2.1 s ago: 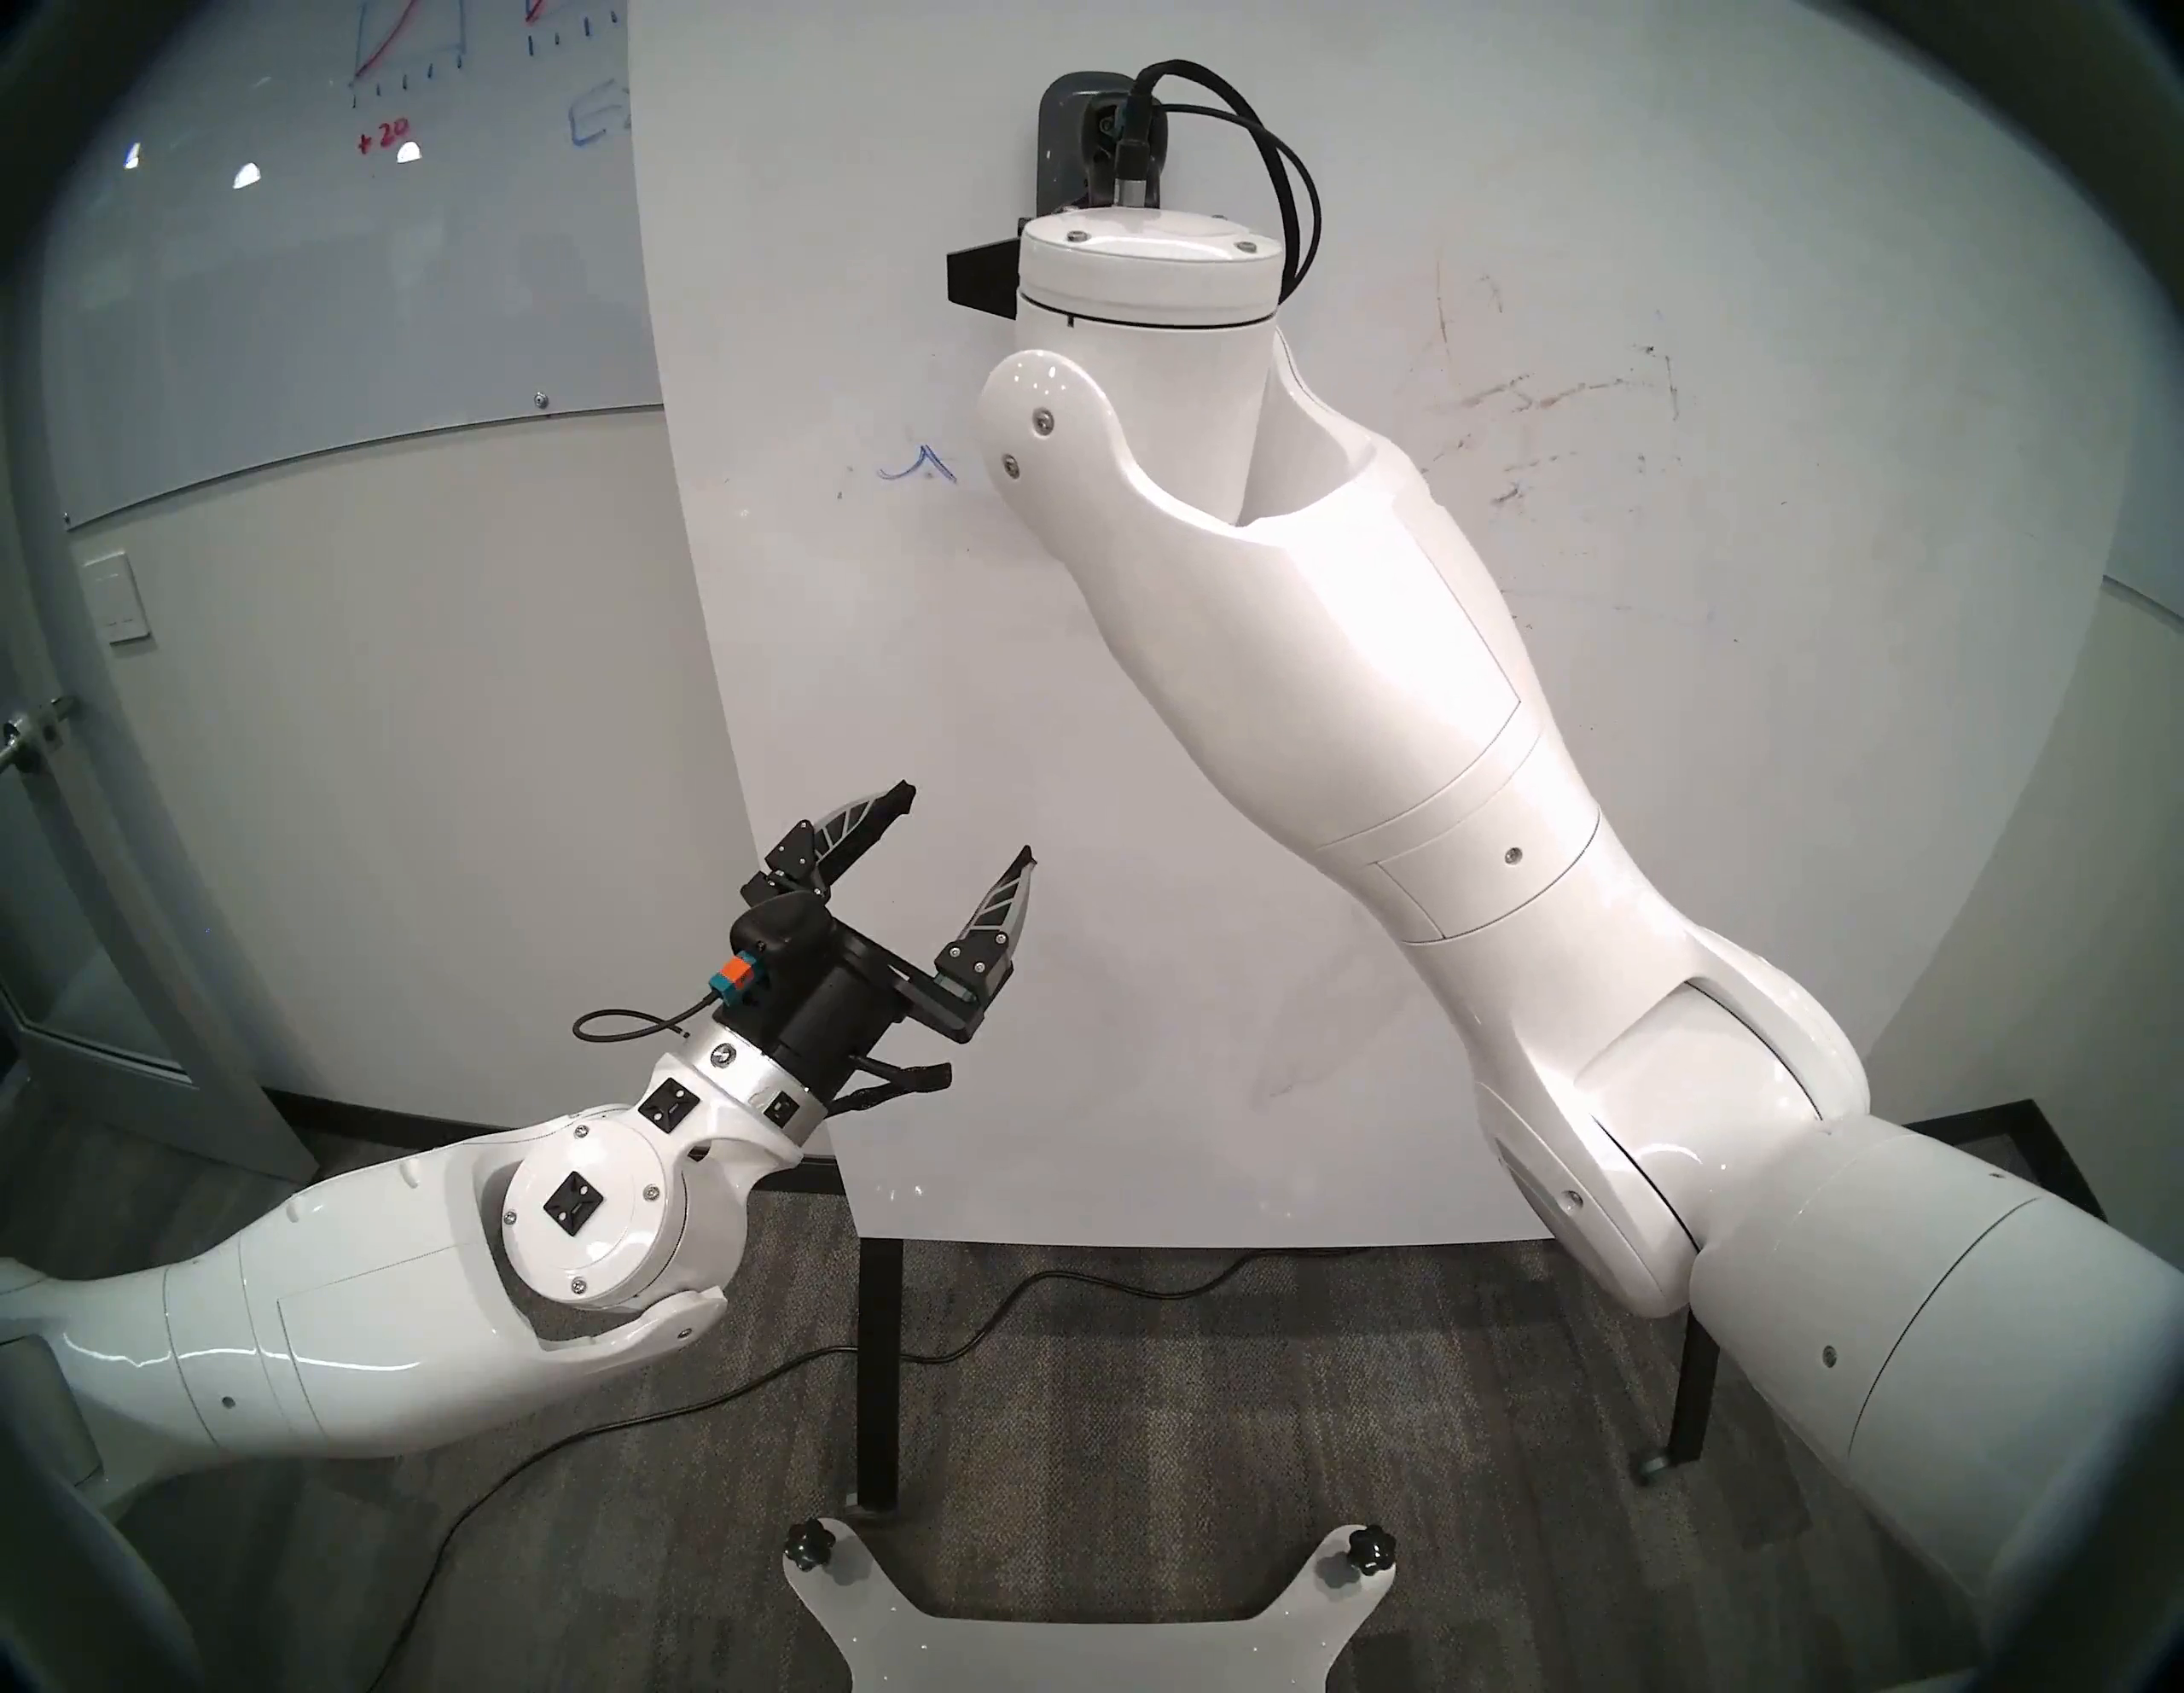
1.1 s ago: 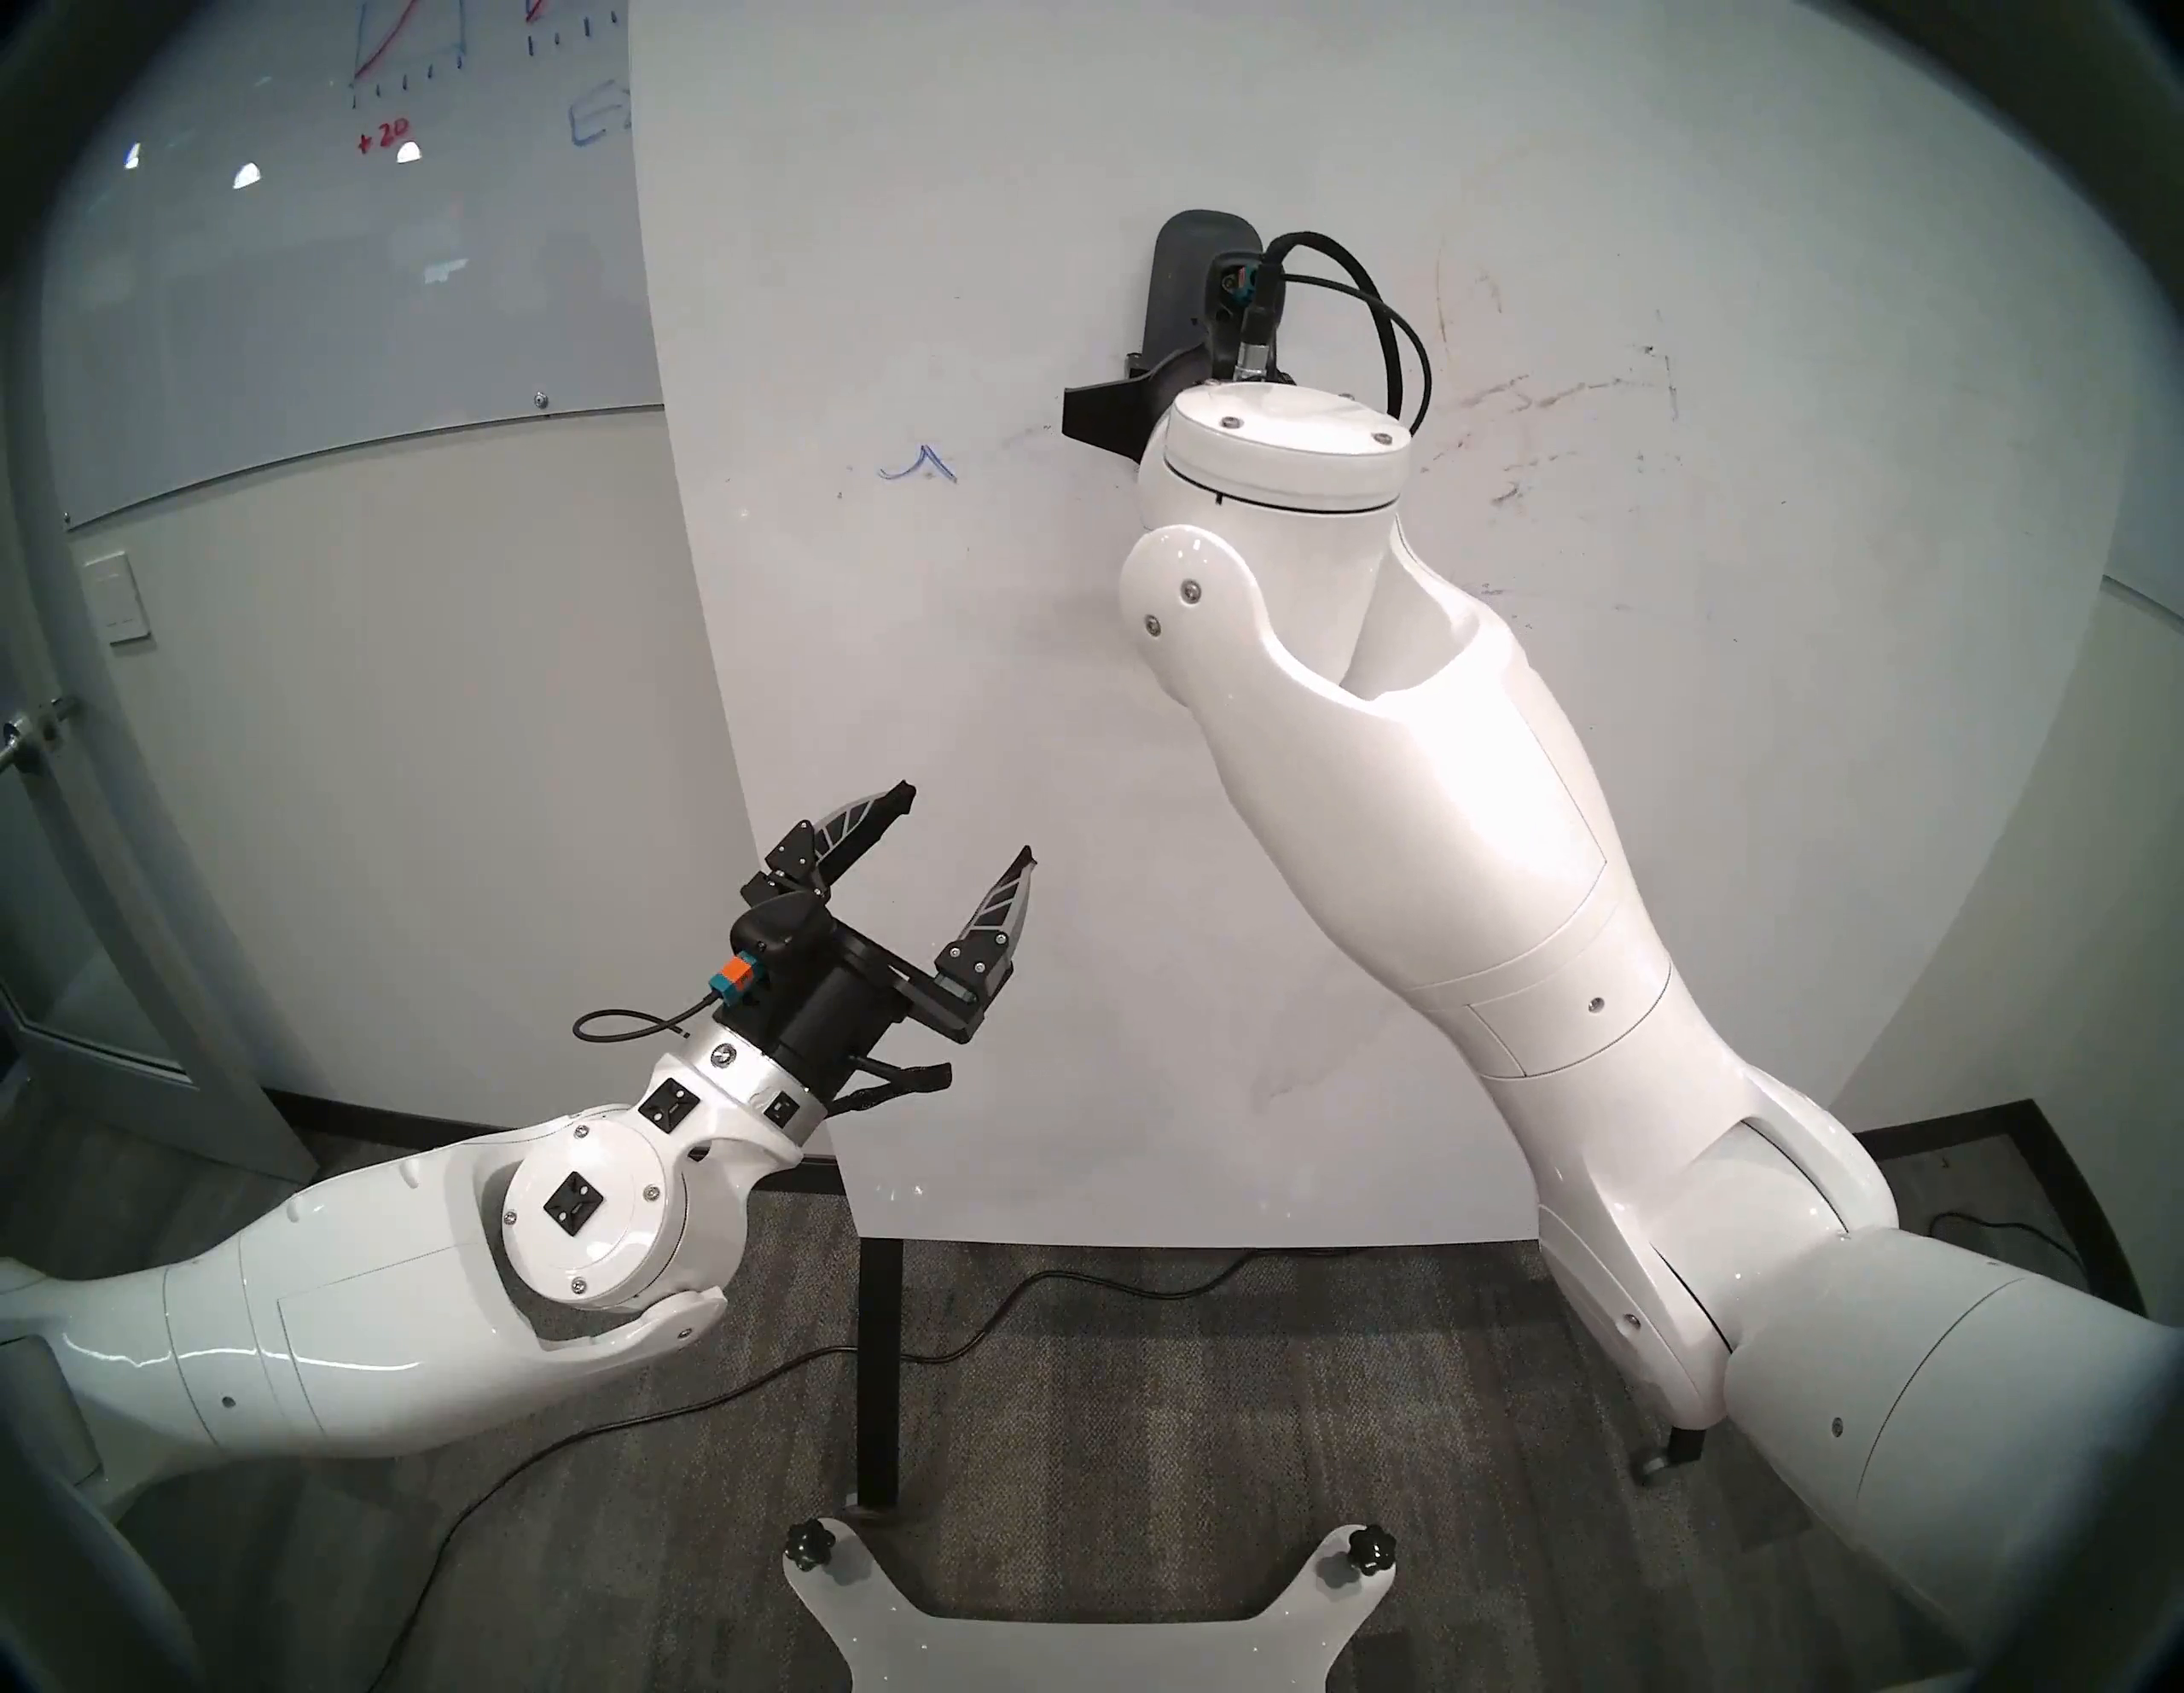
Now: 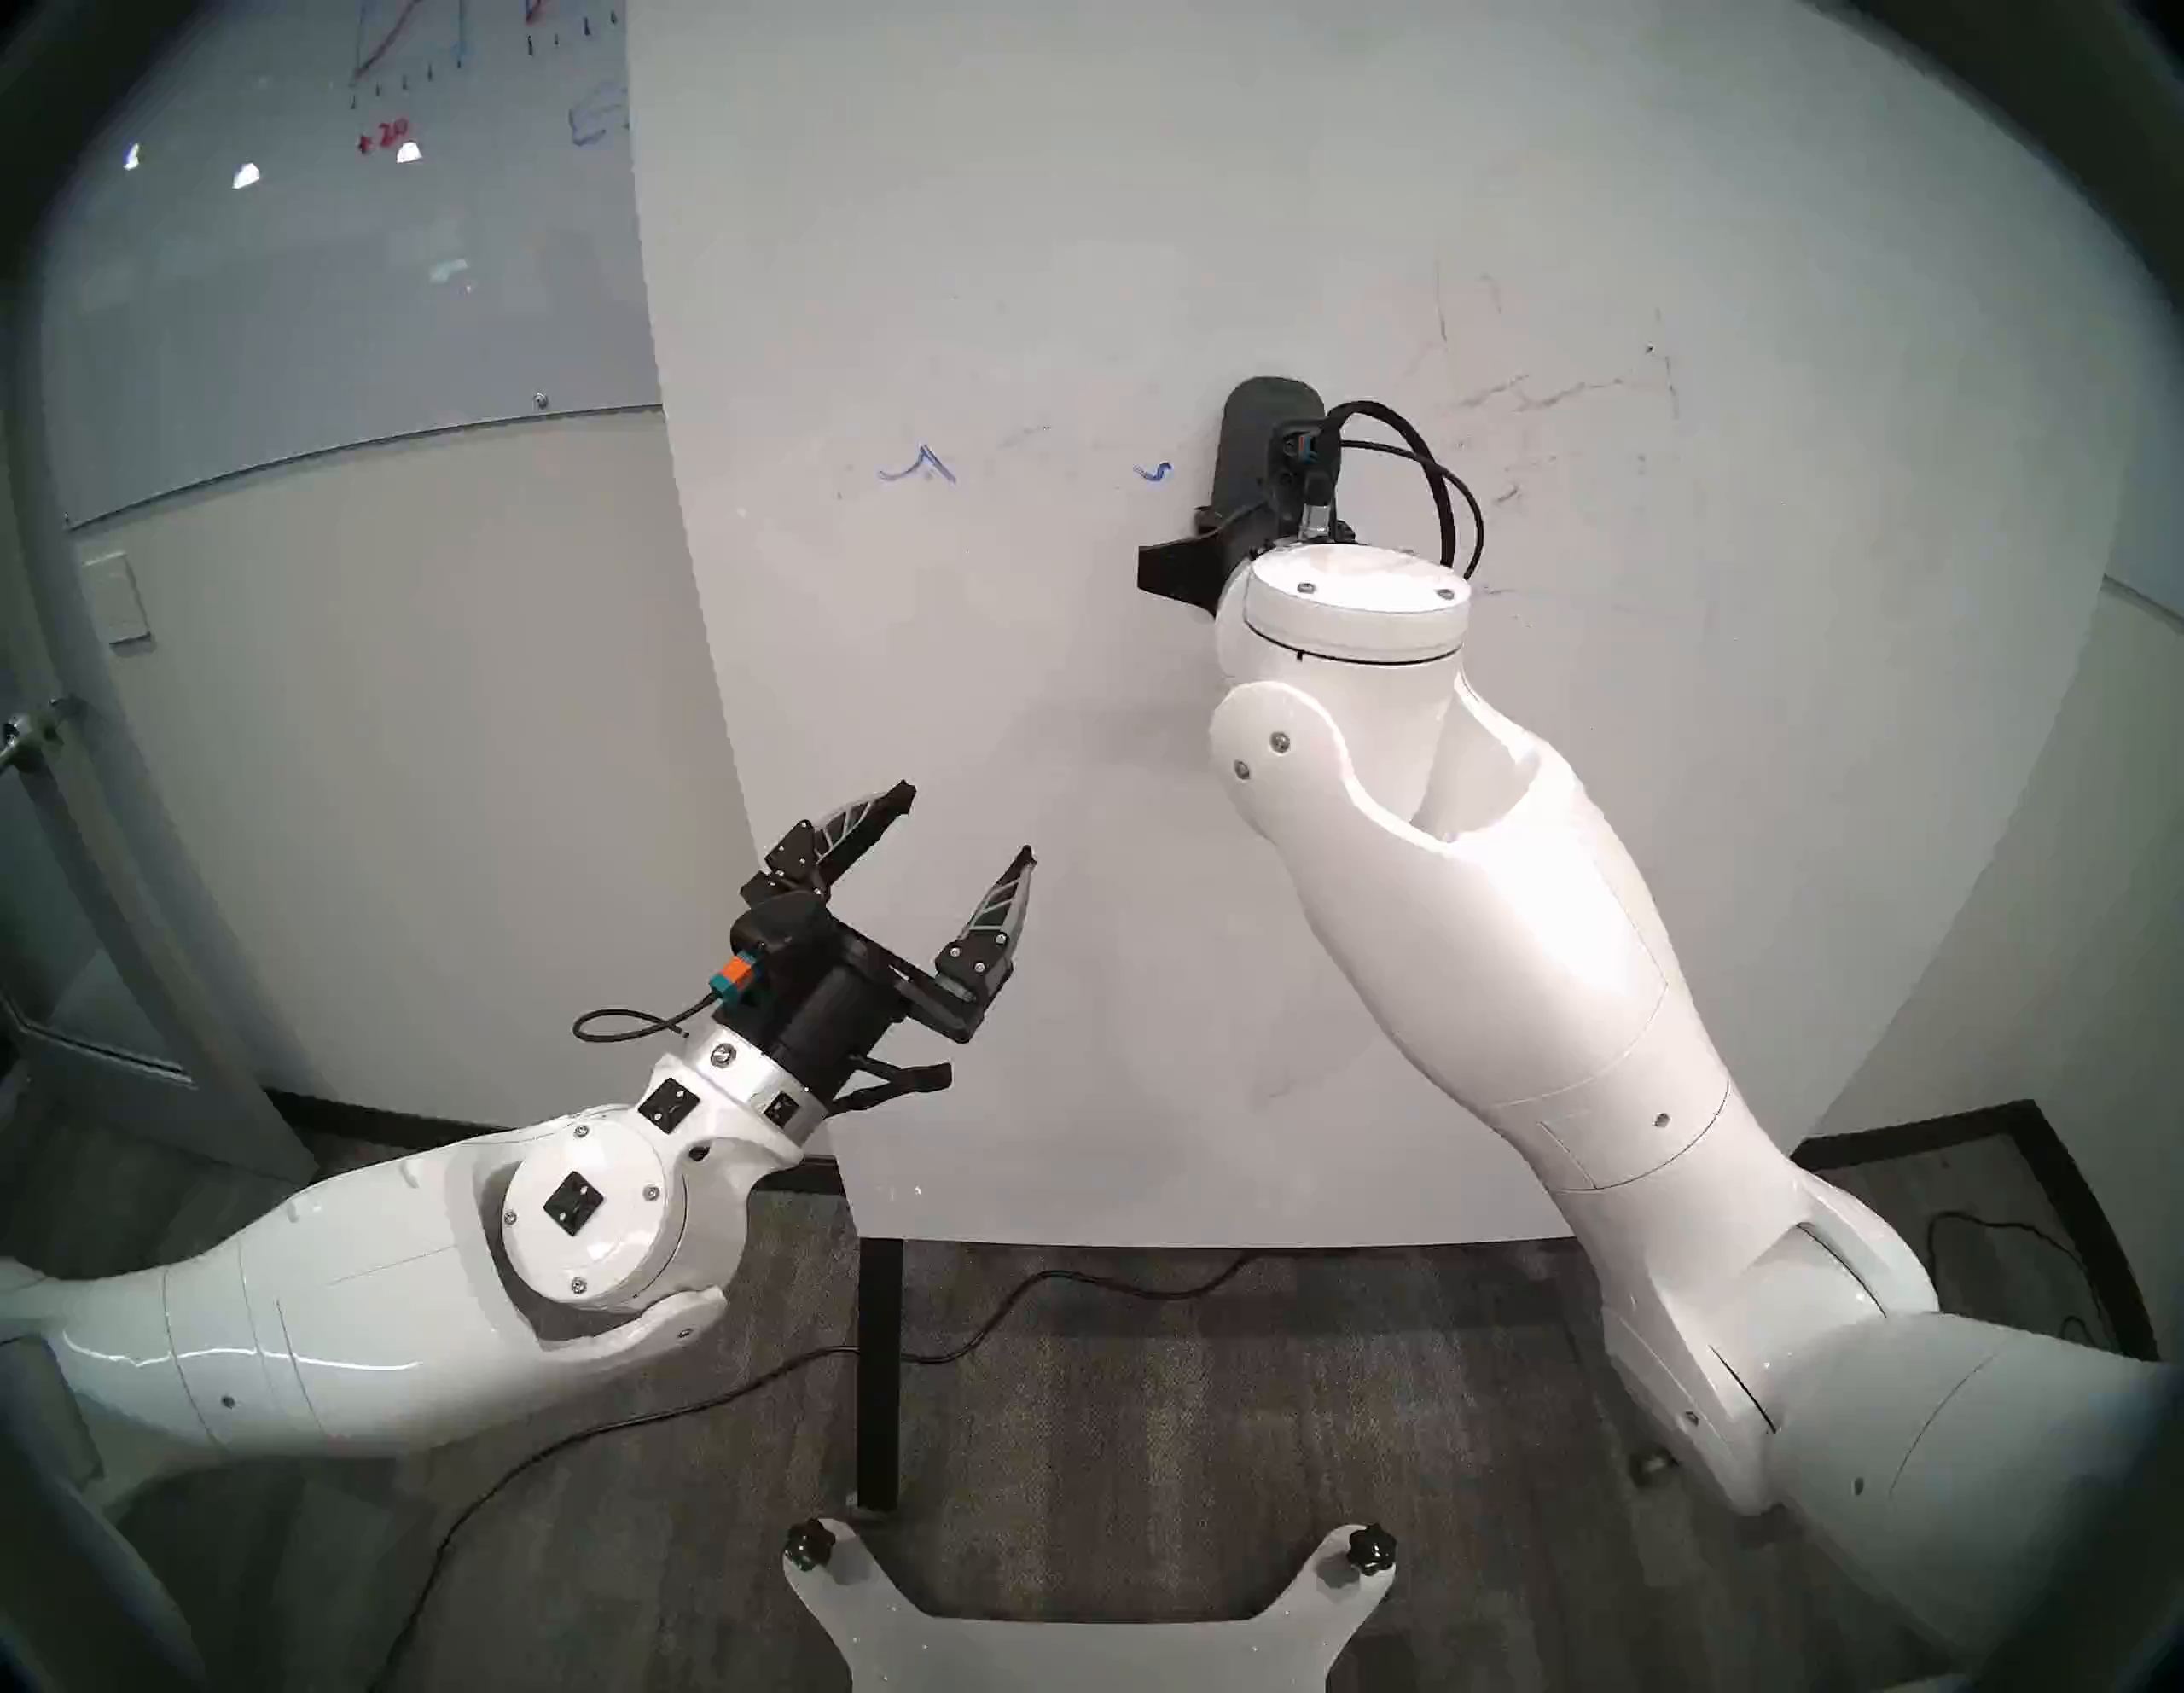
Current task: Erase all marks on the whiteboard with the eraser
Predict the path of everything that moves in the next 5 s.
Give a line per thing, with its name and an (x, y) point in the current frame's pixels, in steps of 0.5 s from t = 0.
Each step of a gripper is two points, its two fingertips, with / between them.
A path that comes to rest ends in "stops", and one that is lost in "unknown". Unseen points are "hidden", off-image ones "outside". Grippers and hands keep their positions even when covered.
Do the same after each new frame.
dark grey whiteboard eraser: (1263, 491) (1249, 495) (1243, 491) (1233, 491) (1203, 494) (1121, 507) (1056, 520) (1020, 520) (993, 524) (968, 530) (942, 536)
robot's right gripper: (1285, 526)/(1228, 523) (1271, 527)/(1214, 526) (1258, 524)/(1202, 523) (1245, 523)/(1188, 522) (1214, 525)/(1158, 527) (1156, 530)/(1099, 533) (1074, 553)/(1017, 559) (1062, 542)/(1004, 549) (1000, 576)/(942, 587) (987, 576)/(930, 586) (976, 564)/(919, 575)

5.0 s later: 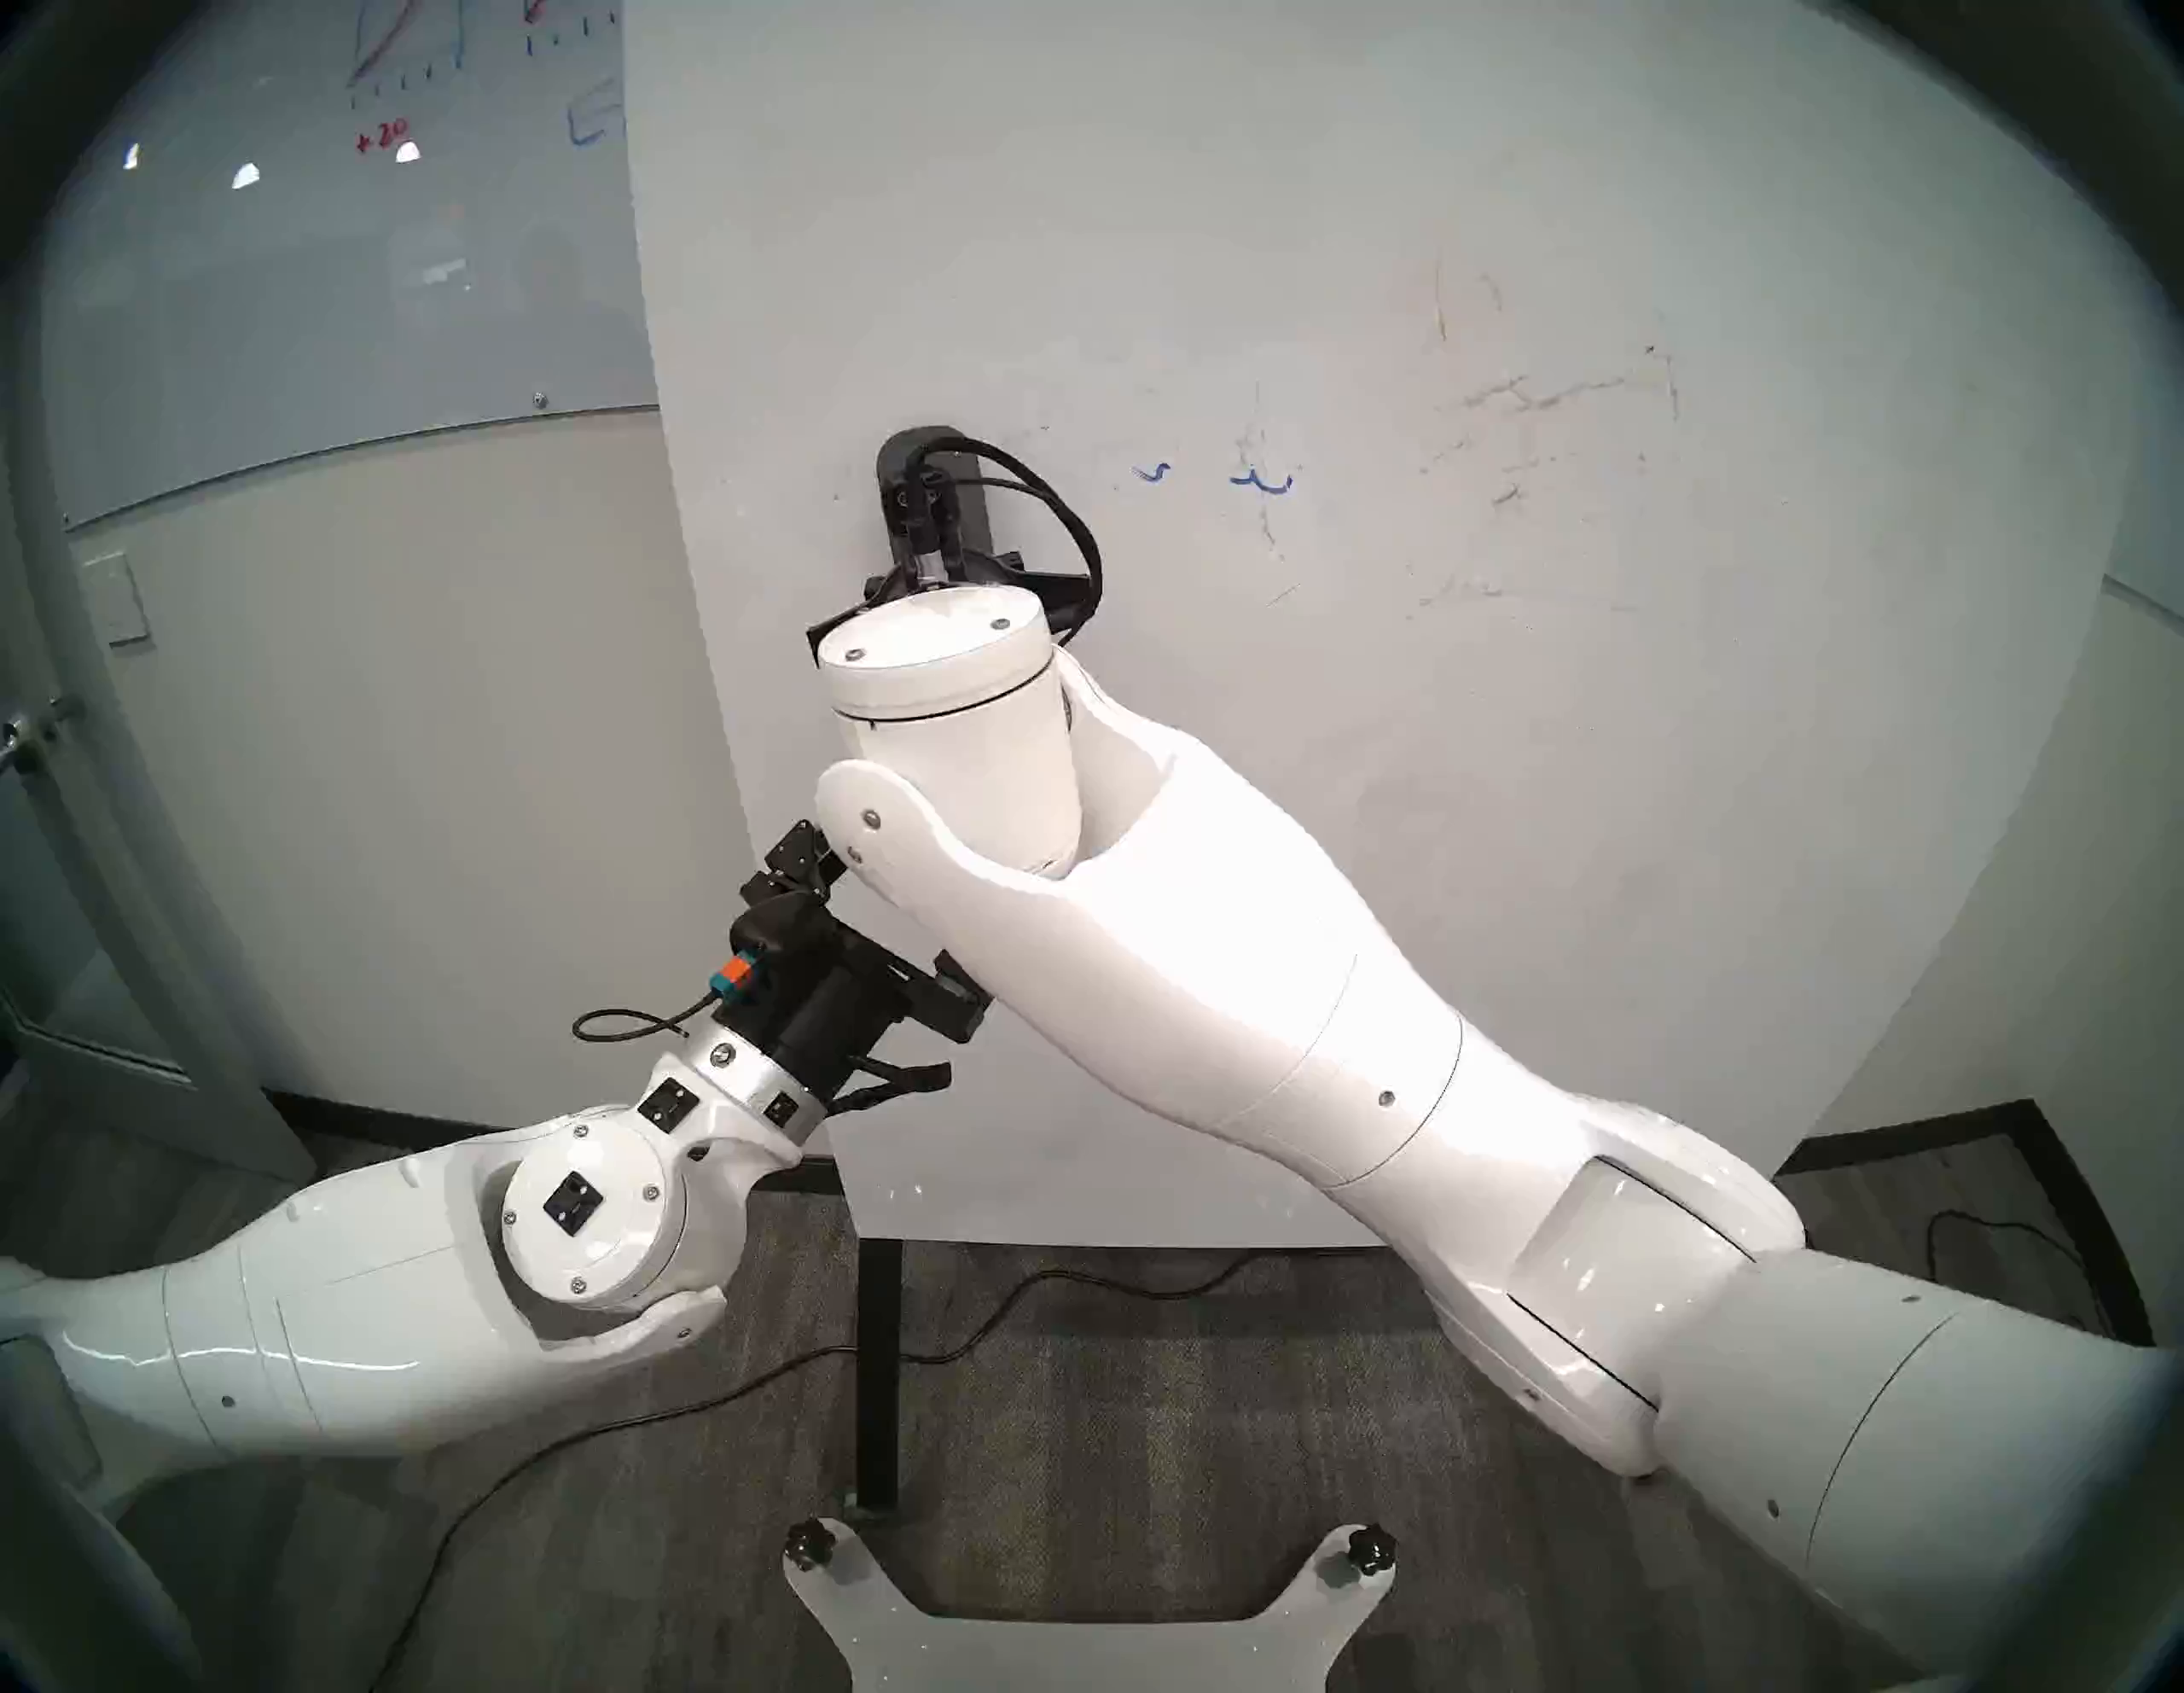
dark grey whiteboard eraser: (942, 536) (945, 551) (949, 565) (952, 580) (952, 578) (946, 575) (937, 568) (924, 555) (911, 543) (903, 533) (901, 525)
robot's right gripper: (976, 564)/(919, 575) (983, 549)/(926, 562) (982, 550)/(925, 562) (983, 595)/(928, 606) (989, 602)/(935, 613) (971, 592)/(918, 604) (964, 584)/(911, 597) (950, 567)/(897, 581) (937, 552)/(884, 568) (928, 534)/(874, 550) (924, 524)/(870, 539)

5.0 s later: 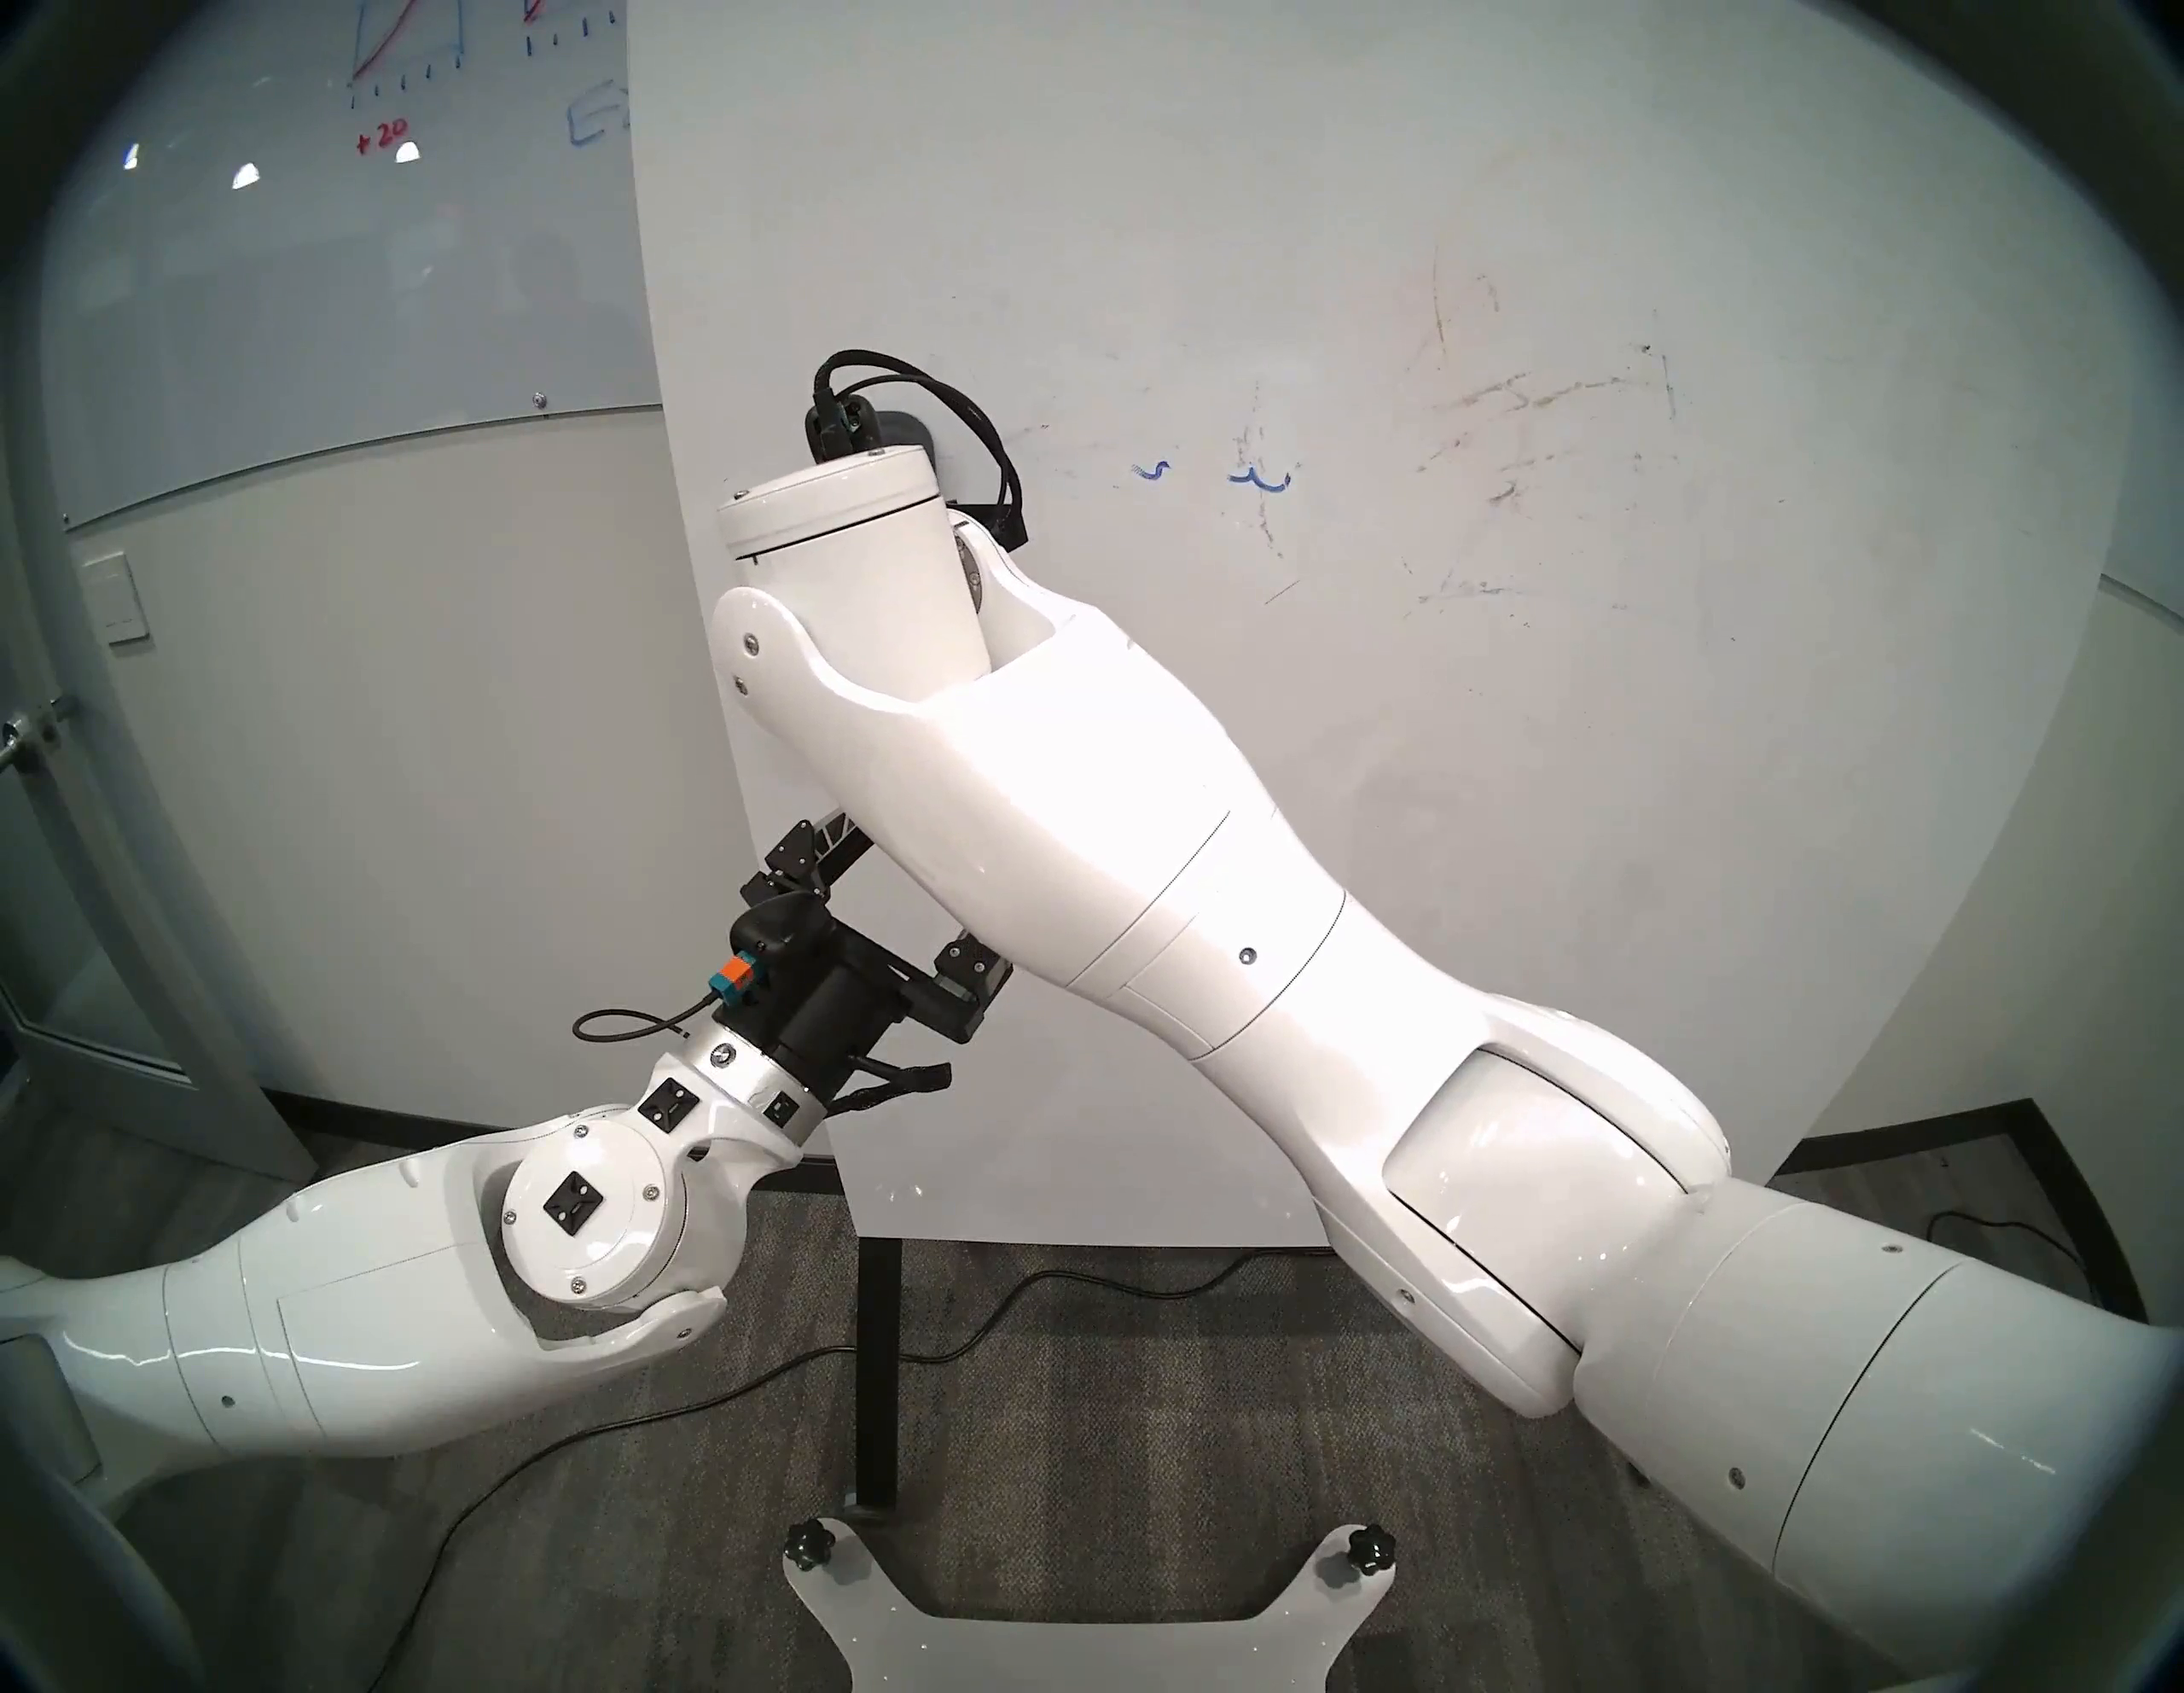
dark grey whiteboard eraser: (901, 526) (901, 513) (907, 490) (914, 469) (944, 441) (961, 430) (975, 428) (999, 435) (1040, 448) (1058, 451) (1088, 460)
robot's right gripper: (925, 525)/(870, 540) (924, 512)/(869, 527) (930, 489)/(874, 501) (944, 467)/(886, 478) (978, 453)/(920, 462) (1006, 442)/(947, 450) (1014, 443)/(955, 450) (1043, 458)/(984, 464) (1083, 473)/(1025, 477) (1101, 478)/(1043, 482) (1130, 487)/(1073, 492)

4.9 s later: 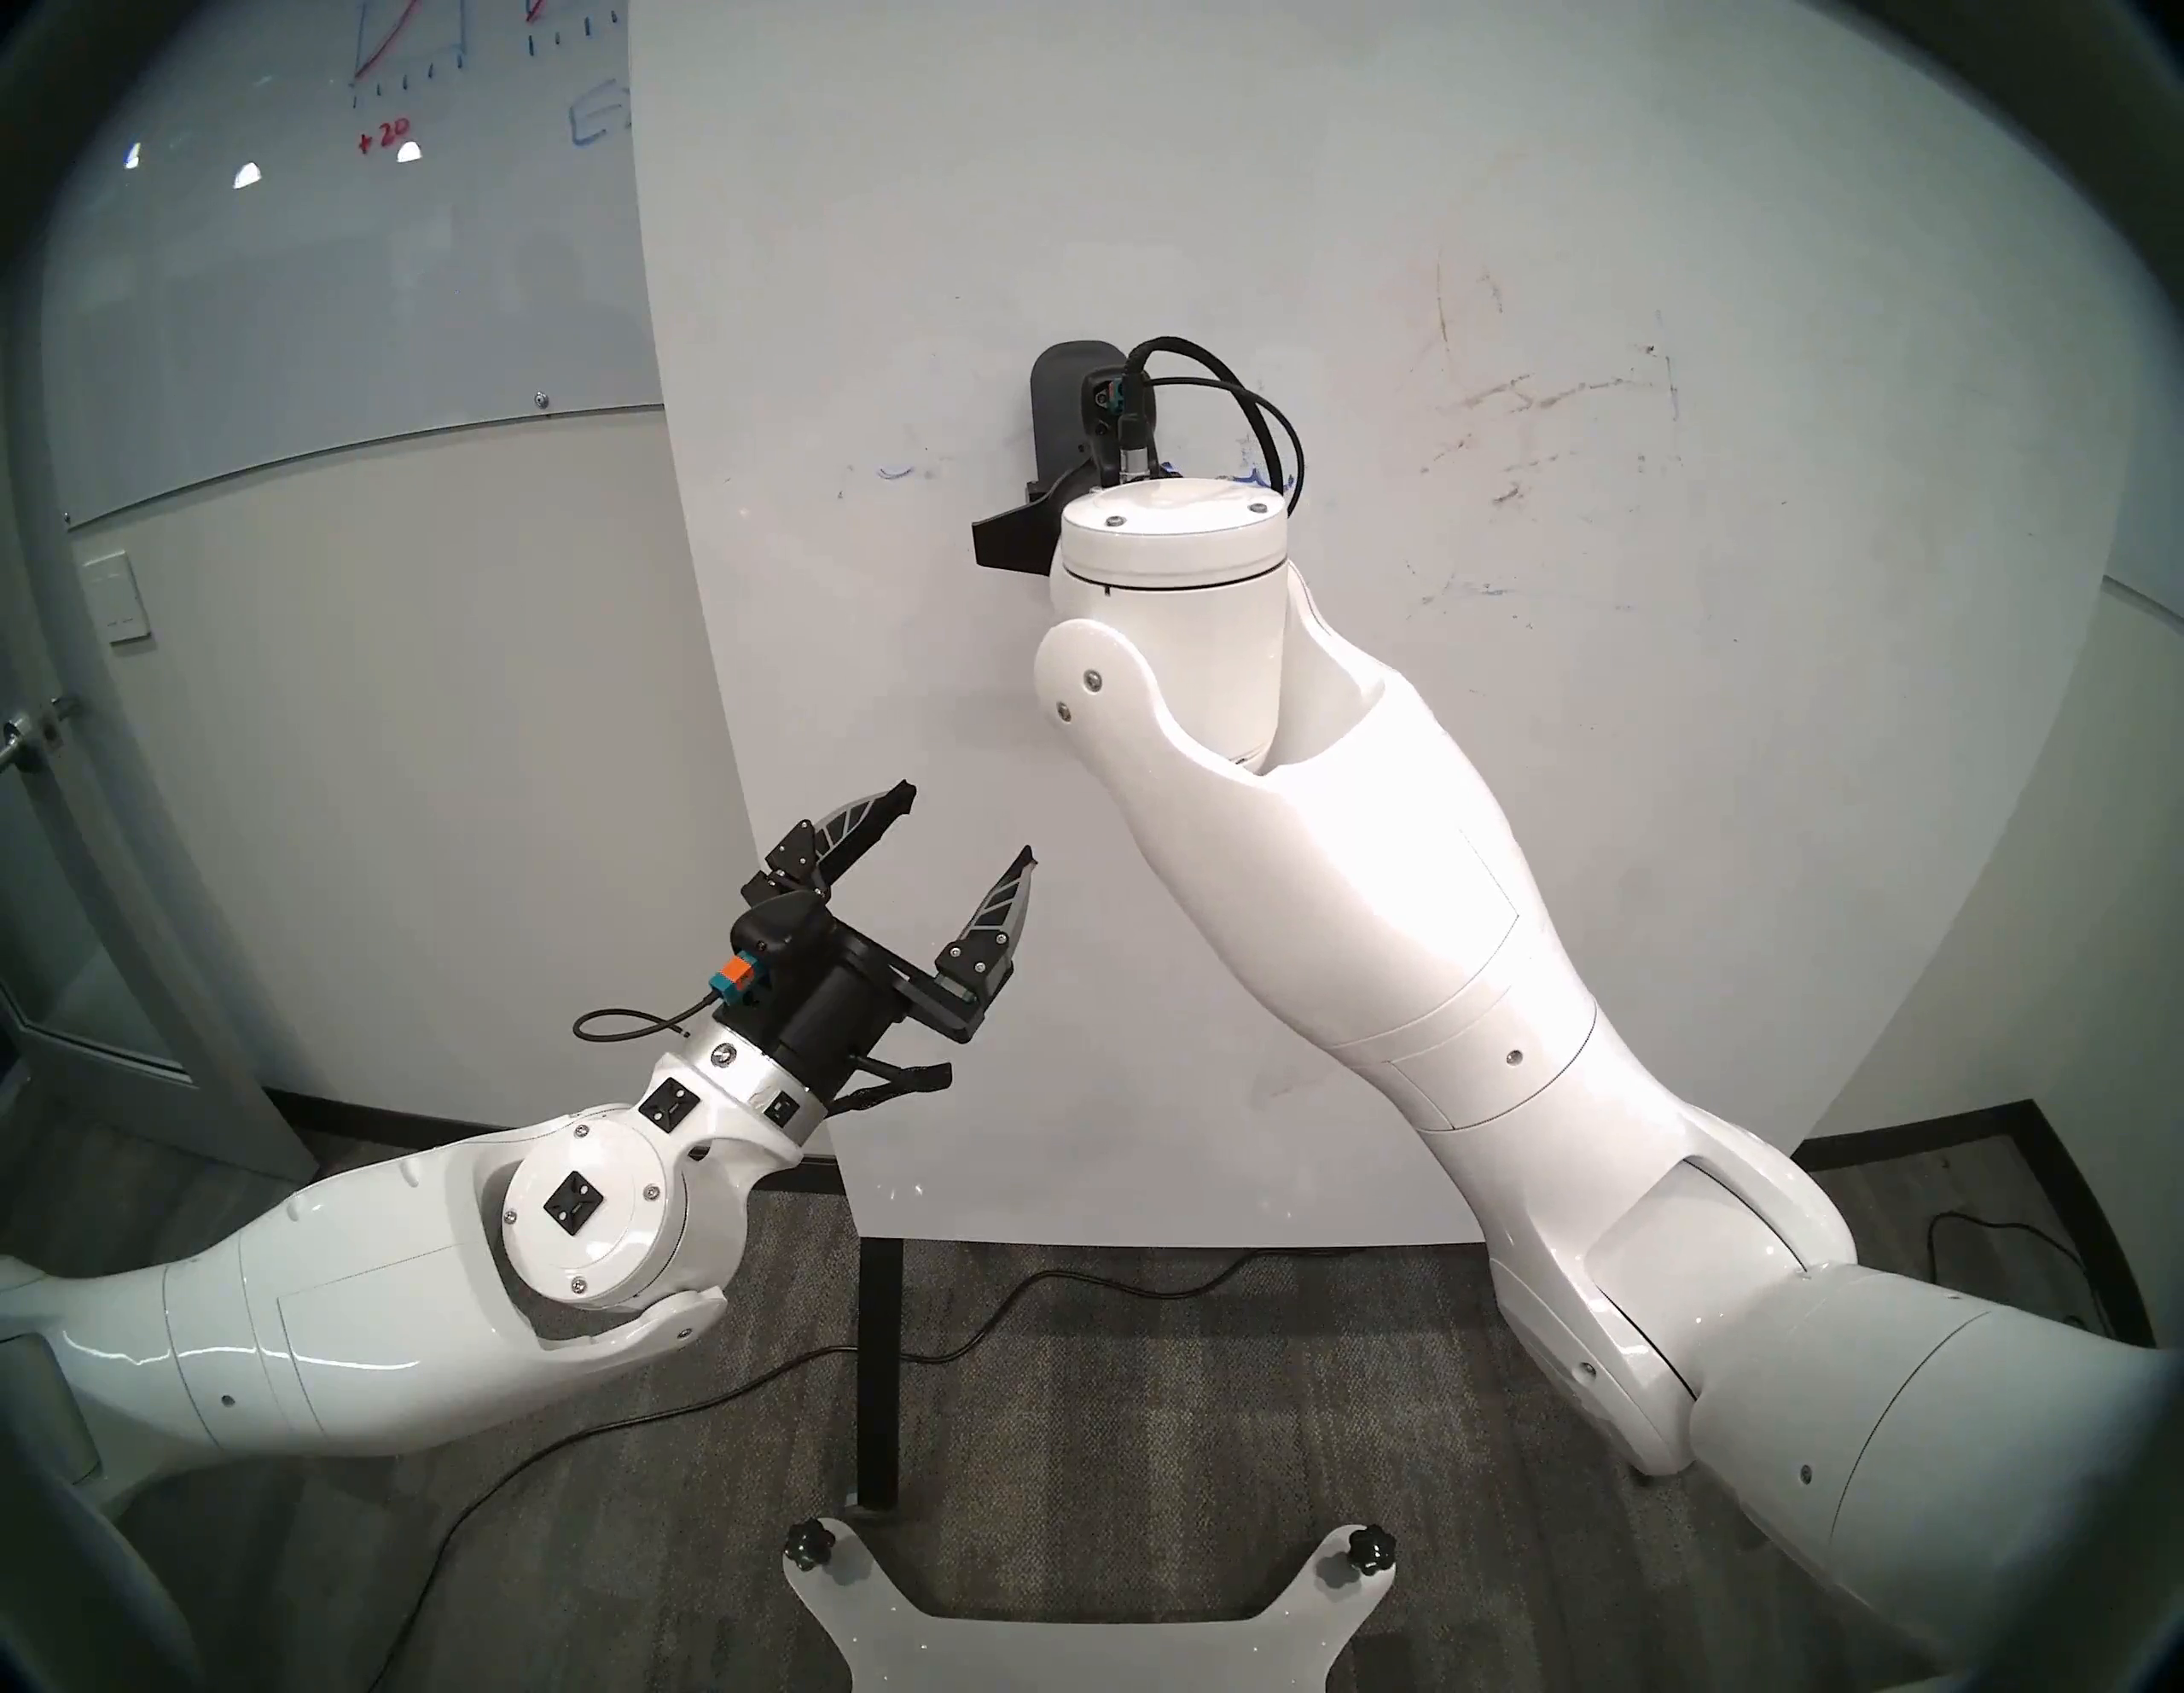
dark grey whiteboard eraser: (1082, 457) (1126, 474) (1137, 486) (1140, 491) (1143, 505) (1147, 529) (1153, 550) (1153, 548) (1153, 546) (1164, 538) (1175, 529)
robot's right gripper: (1125, 485)/(1067, 489) (1167, 505)/(1111, 511) (1180, 514)/(1124, 525) (1182, 520)/(1126, 532) (1184, 536)/(1128, 547) (1187, 559)/(1133, 572) (1195, 573)/(1142, 586) (1194, 567)/(1141, 580) (1194, 564)/(1141, 577) (1198, 561)/(1145, 574) (1209, 553)/(1156, 565)

